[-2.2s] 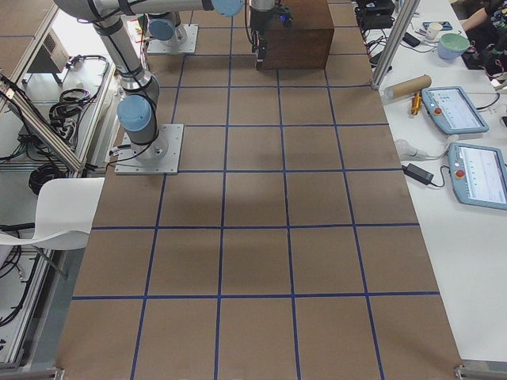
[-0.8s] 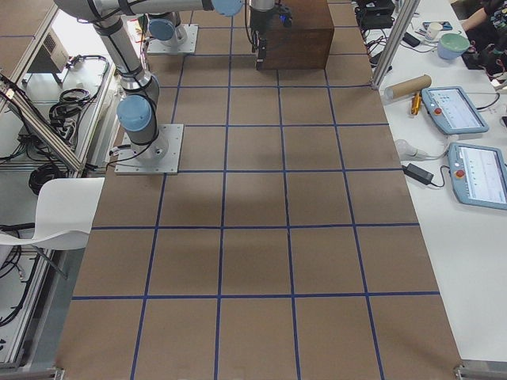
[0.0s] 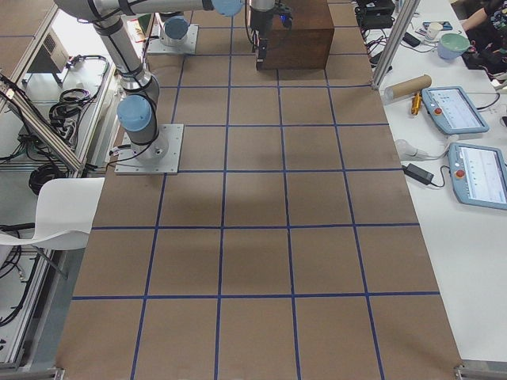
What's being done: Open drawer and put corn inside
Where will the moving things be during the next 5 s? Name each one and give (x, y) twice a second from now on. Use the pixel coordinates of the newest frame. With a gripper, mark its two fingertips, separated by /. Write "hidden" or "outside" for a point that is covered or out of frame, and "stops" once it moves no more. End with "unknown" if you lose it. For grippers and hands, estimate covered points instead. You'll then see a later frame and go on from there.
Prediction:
robot's left gripper: outside outside outside outside outside (281, 4)/(284, 2) (282, 9)/(284, 8) (281, 13)/(283, 11) stops

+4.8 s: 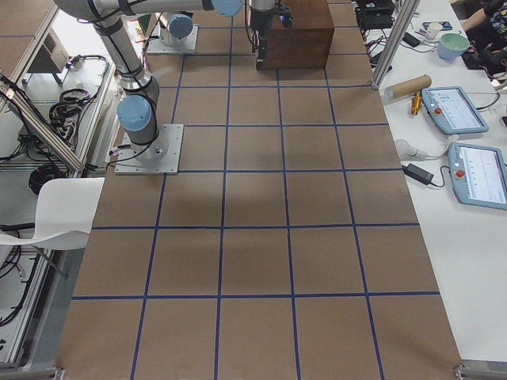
robot's left gripper: (279, 14)/(281, 13) (277, 11)/(279, 11) (275, 8)/(278, 8) (272, 6)/(275, 6) (270, 3)/(274, 4) (270, 1)/(273, 2) outside outside outside outside outside/(261, 6)

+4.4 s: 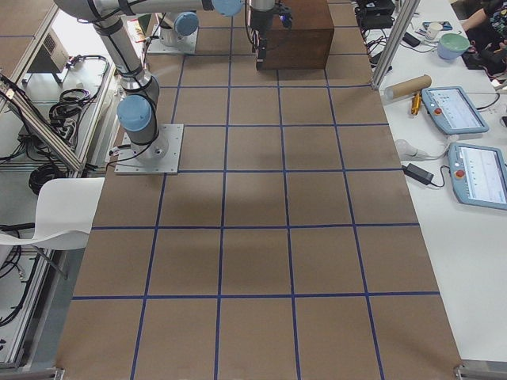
robot's left gripper: outside outside/(262, 5) (260, 4)/(261, 11) (260, 6)/(260, 11) (260, 8)/(260, 10) (260, 8)/(260, 10) outside/(260, 2) outside outside outside (280, 1)/(280, 3)

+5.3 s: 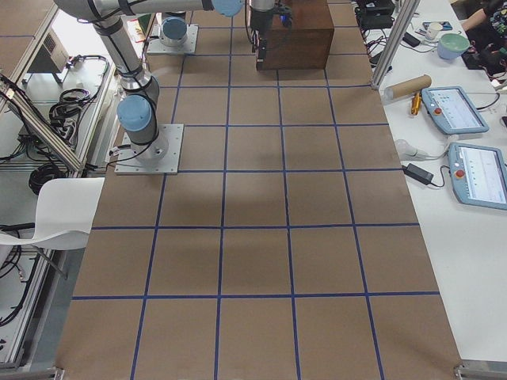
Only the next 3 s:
robot's left gripper: (279, 1)/(280, 3) outside/(279, 1) outside outside outside stops

